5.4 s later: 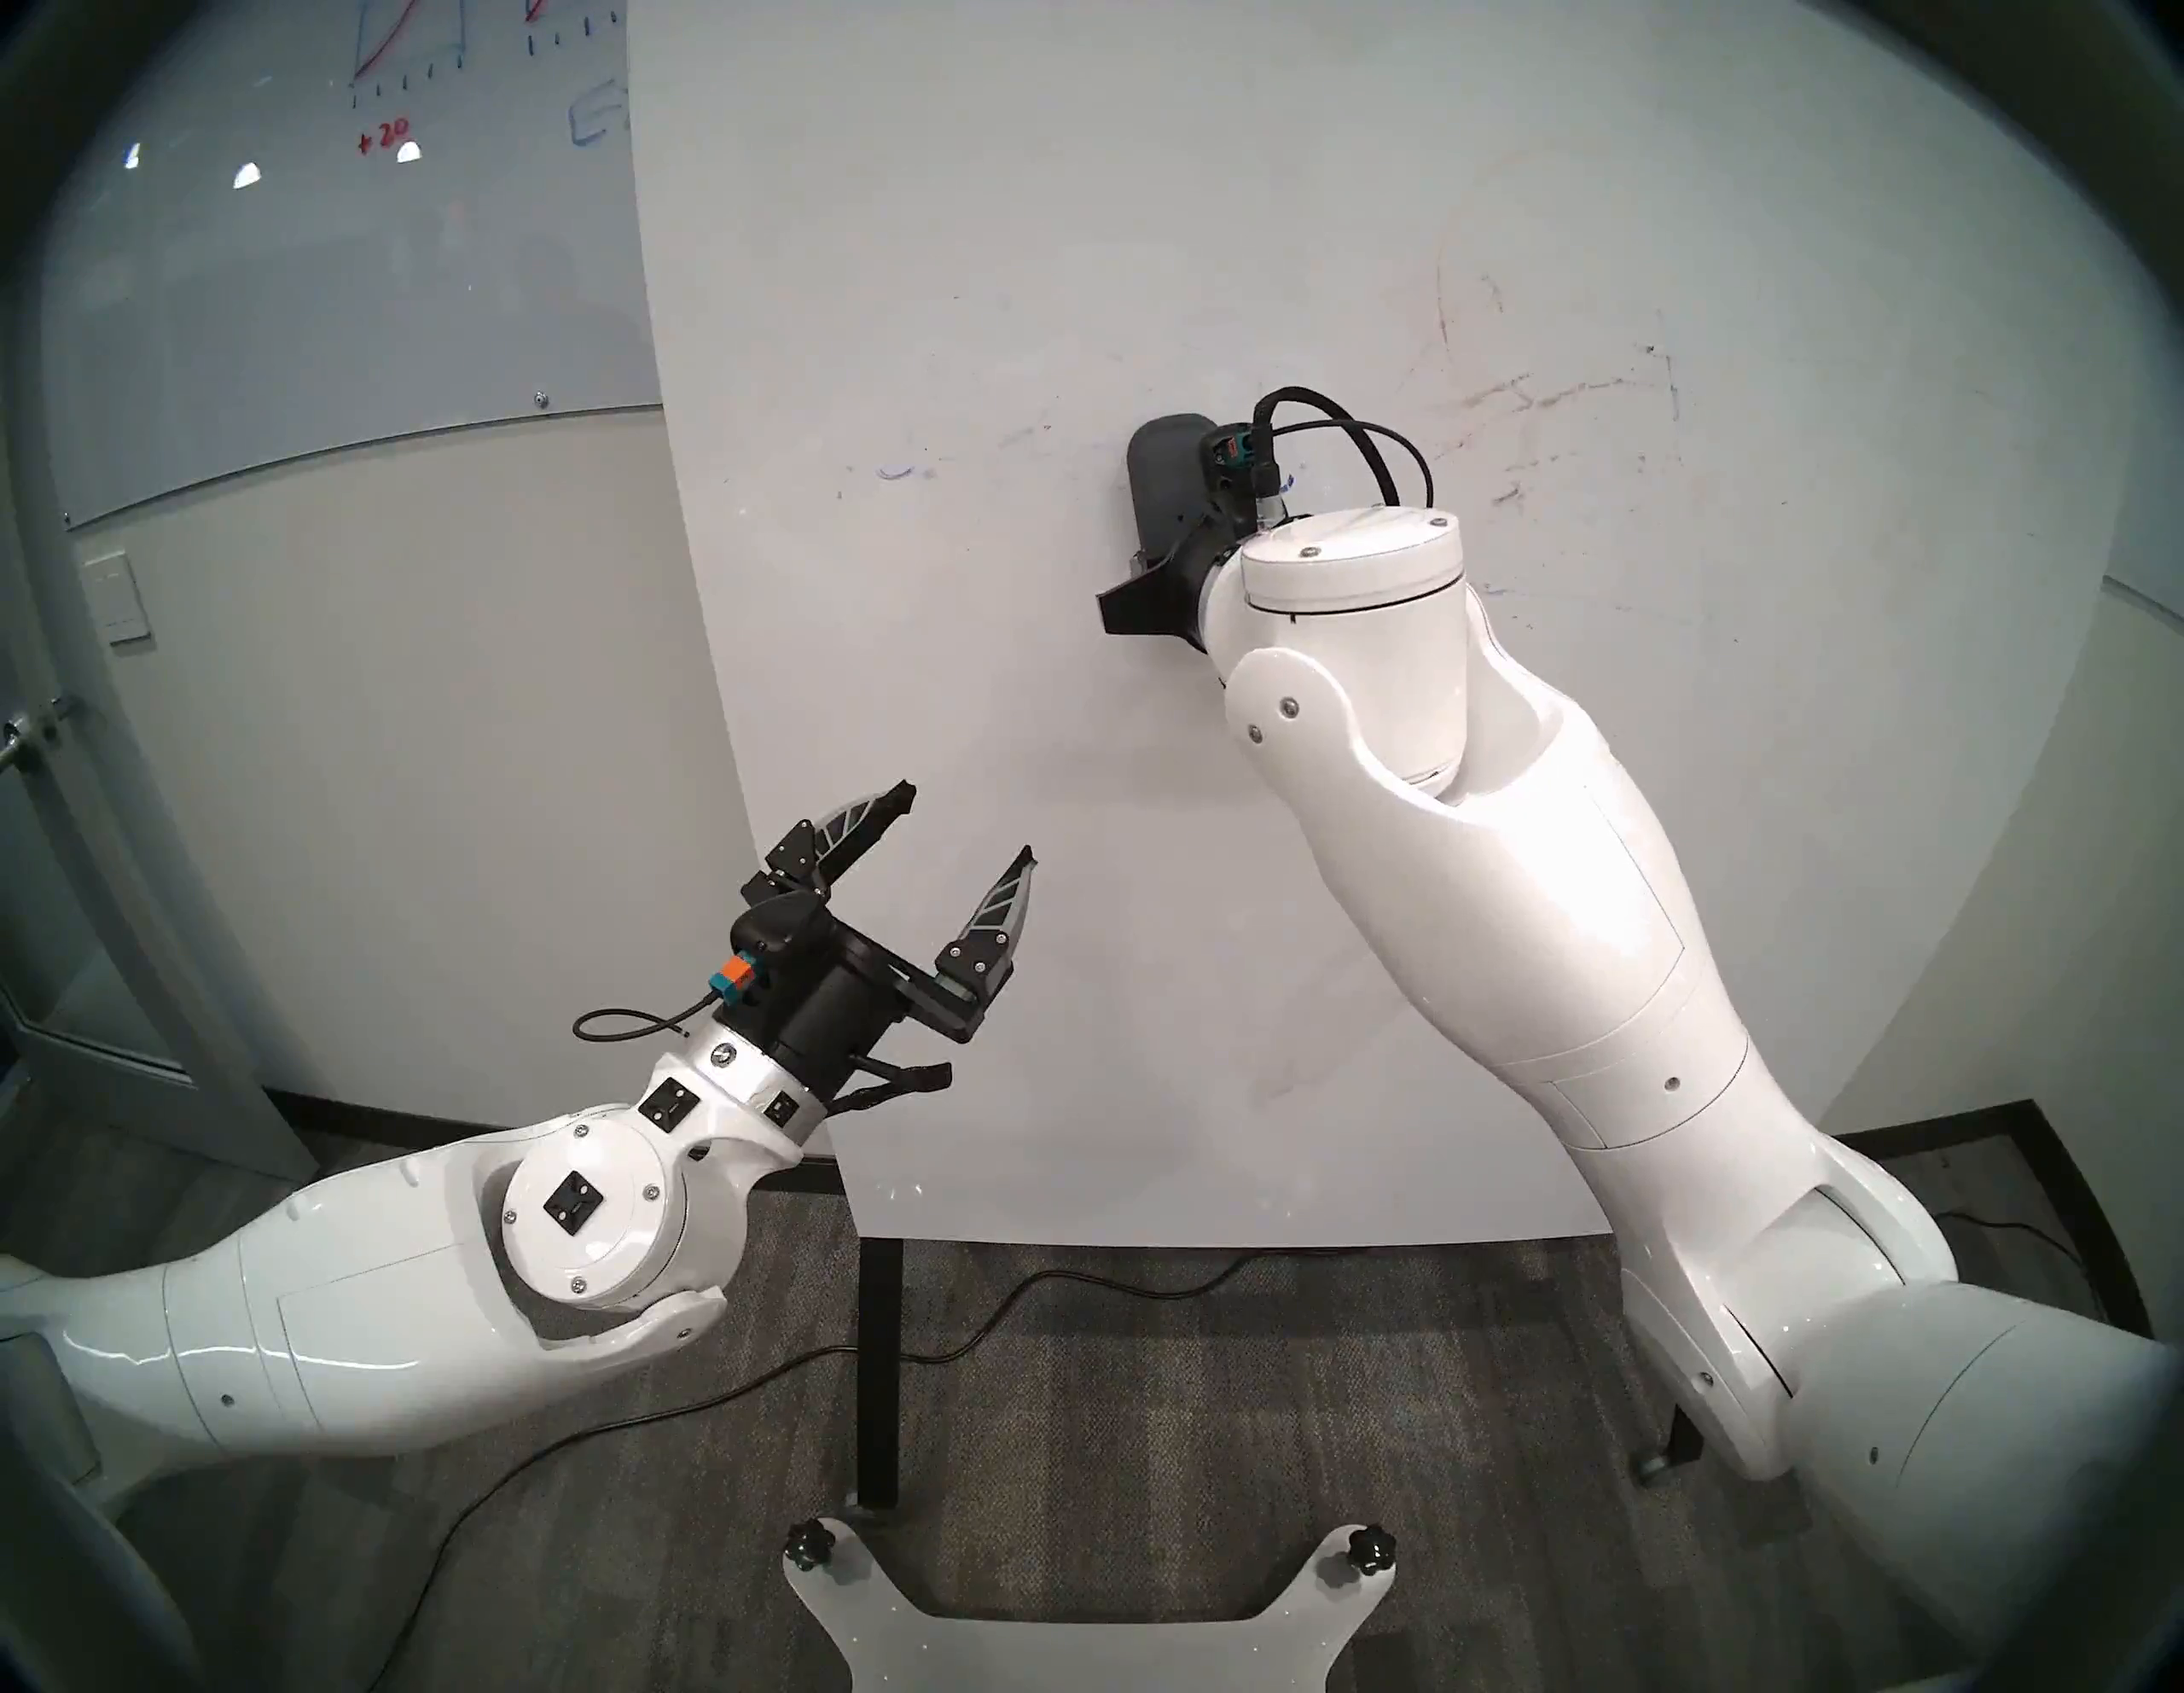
dark grey whiteboard eraser: (1184, 522) (1196, 521) (1208, 520) (1217, 524) (1223, 536) (1229, 549) (1231, 555) (1228, 553) (1222, 546) (1212, 513) (1228, 491)
robot's right gripper: (1220, 545)/(1166, 557) (1233, 541)/(1179, 553) (1247, 542)/(1194, 553) (1250, 544)/(1197, 555) (1252, 559)/(1199, 573) (1269, 584)/(1218, 598) (1268, 577)/(1217, 594) (1267, 572)/(1215, 589) (1260, 564)/(1208, 582) (1220, 534)/(1167, 553) (1266, 518)/(1211, 532)

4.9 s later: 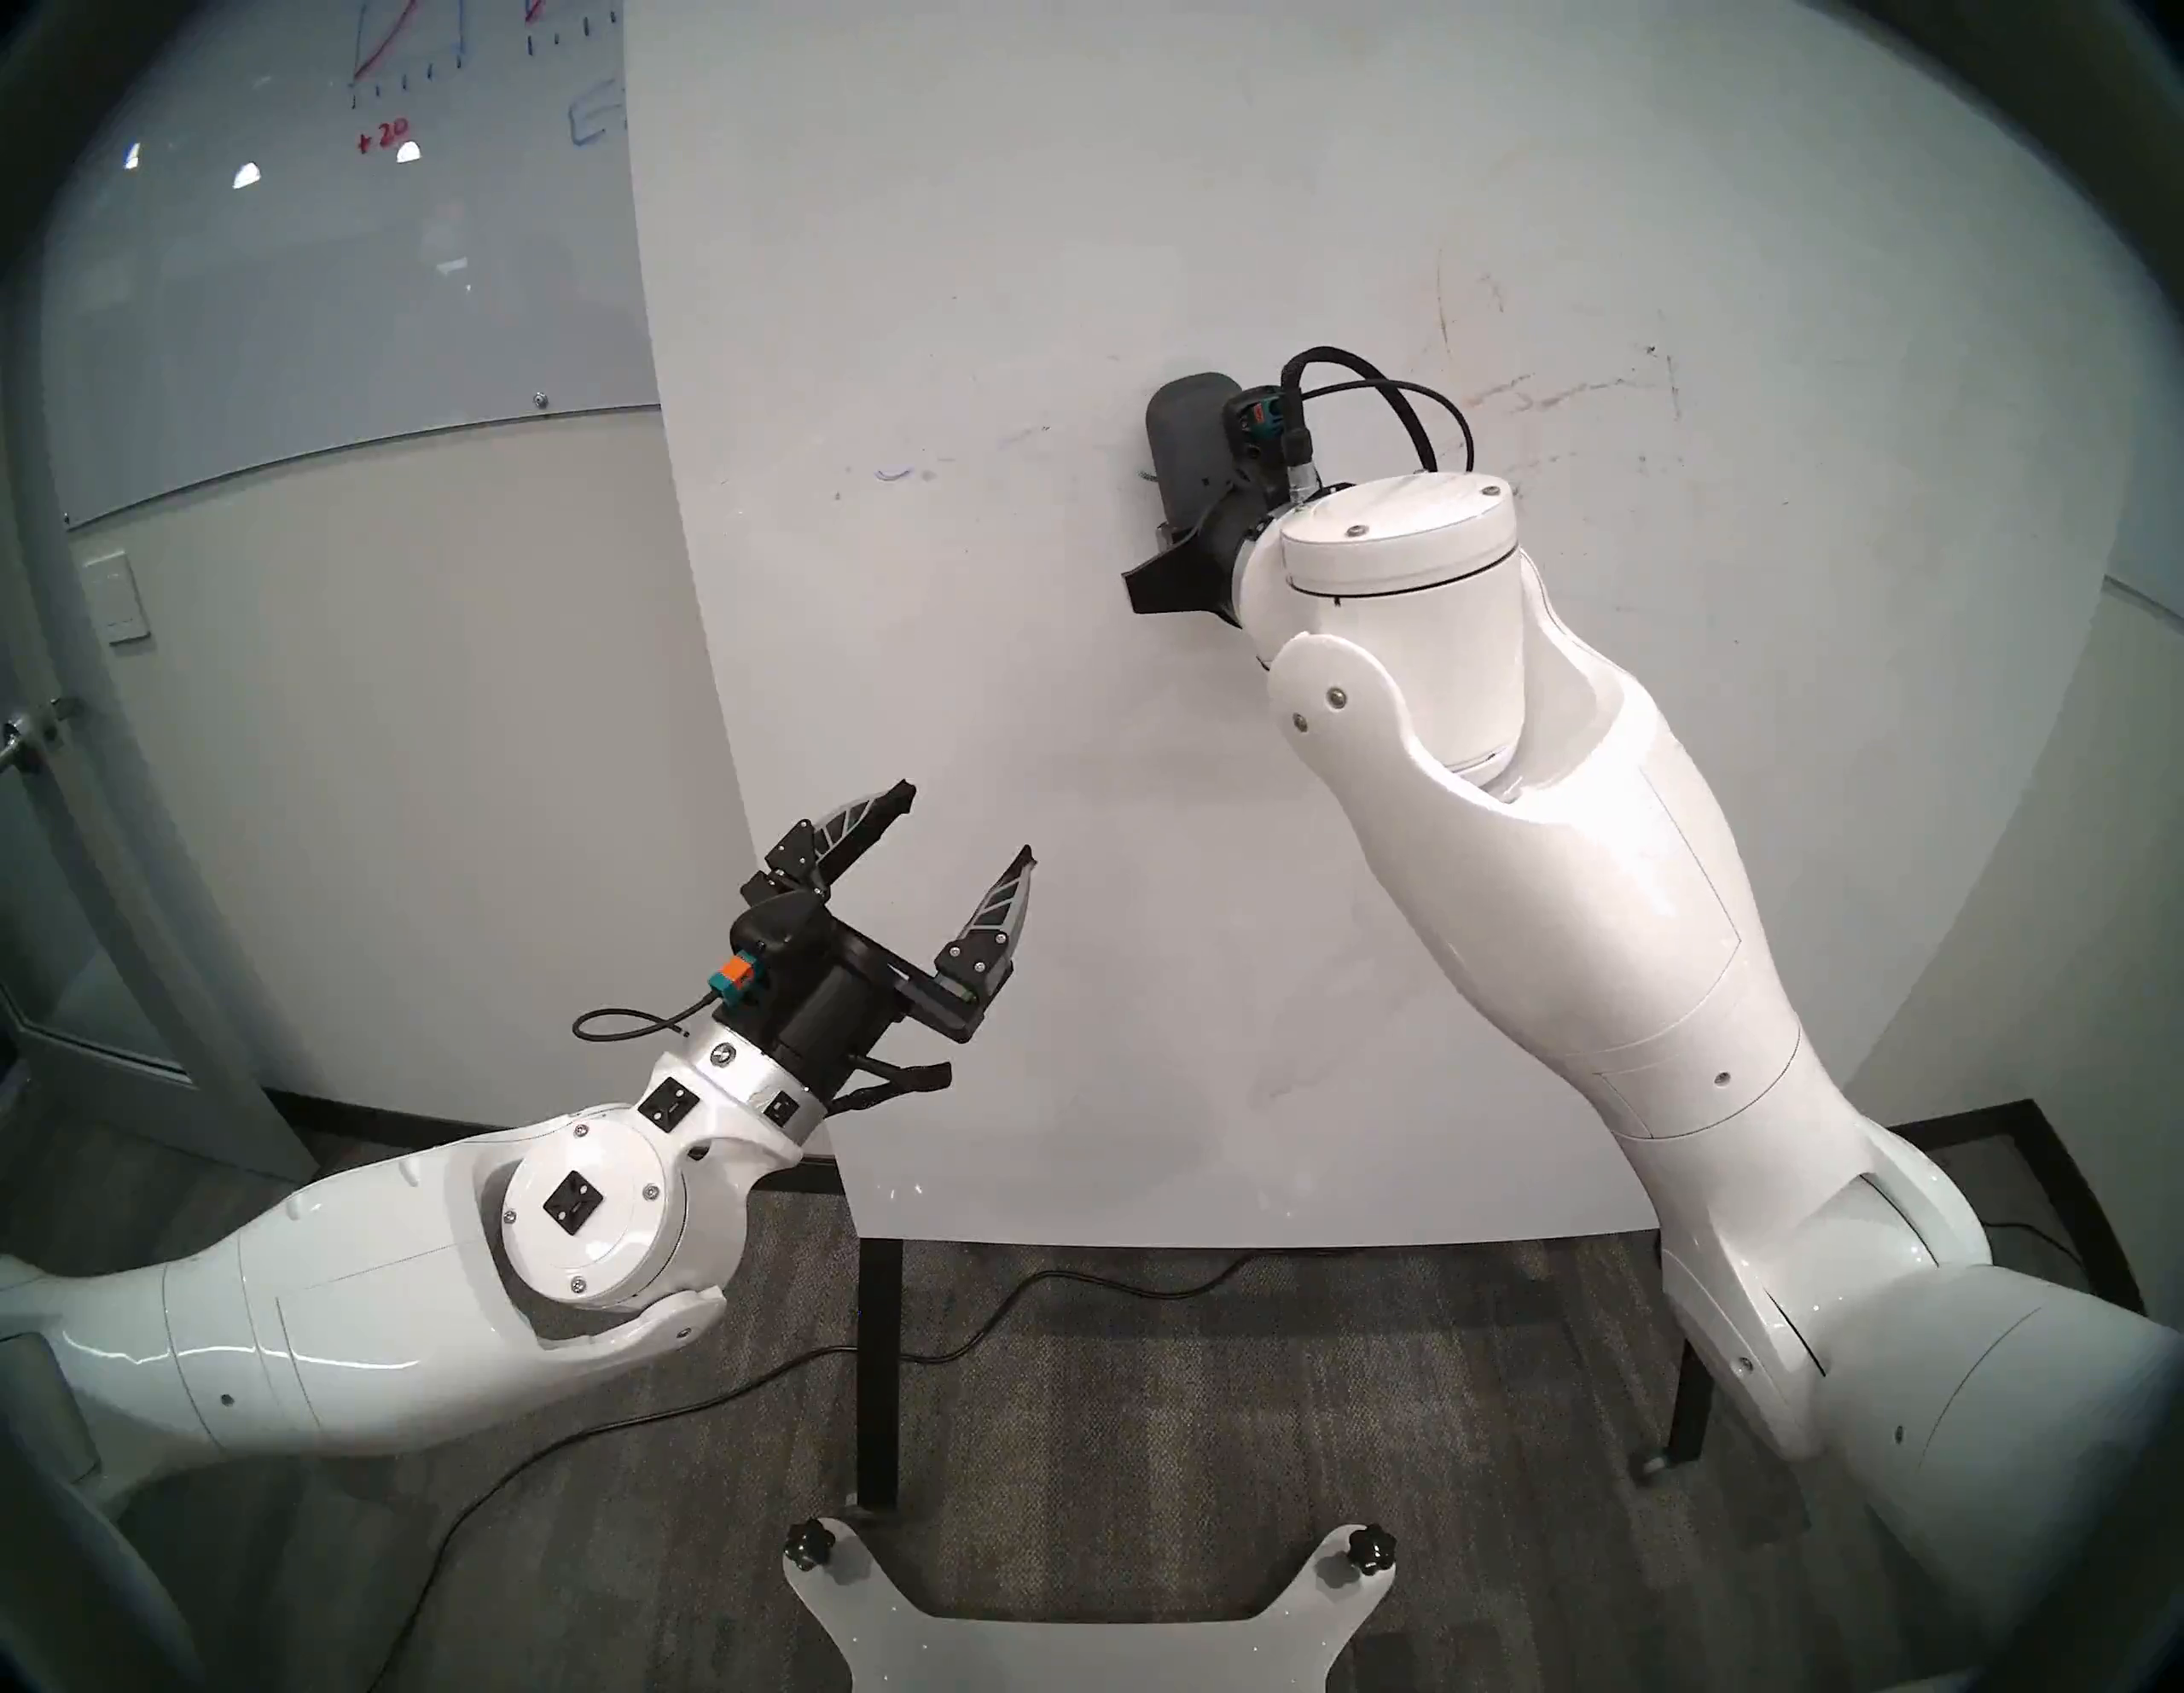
dark grey whiteboard eraser: (1205, 488) (1237, 535) (1235, 579) (1234, 582) (1256, 557) (1268, 554) (1255, 581) (1244, 597) (1237, 597) (1225, 592) (1211, 582)
robot's right gripper: (1244, 510)/(1189, 527) (1275, 573)/(1223, 585) (1262, 616)/(1211, 629) (1265, 610)/(1215, 623) (1286, 578)/(1235, 587) (1285, 581)/(1235, 584) (1267, 629)/(1218, 636) (1263, 629)/(1214, 638) (1257, 622)/(1208, 634) (1254, 616)/(1204, 629) (1242, 605)/(1191, 618)

